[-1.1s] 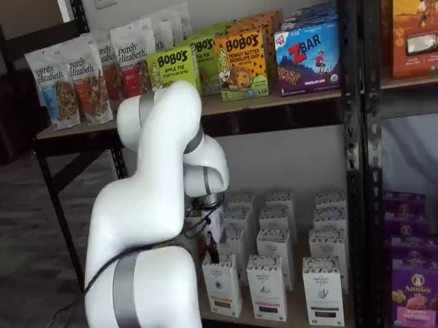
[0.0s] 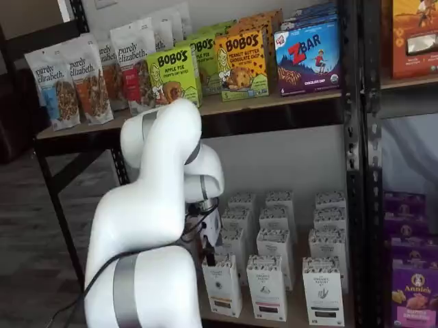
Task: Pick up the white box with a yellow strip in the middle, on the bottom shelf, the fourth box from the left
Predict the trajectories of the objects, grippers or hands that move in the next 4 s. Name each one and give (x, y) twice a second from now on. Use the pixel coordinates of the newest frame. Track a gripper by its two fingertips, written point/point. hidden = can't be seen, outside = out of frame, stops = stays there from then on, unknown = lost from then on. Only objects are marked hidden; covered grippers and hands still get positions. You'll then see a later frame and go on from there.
gripper: (211, 258)/(218, 240) (215, 263)/(221, 245) (215, 268)/(221, 249) (216, 271)/(221, 252) (216, 272)/(221, 257) (216, 272)/(220, 259) (218, 271)/(222, 259) (216, 272)/(220, 260) (213, 272)/(217, 259)

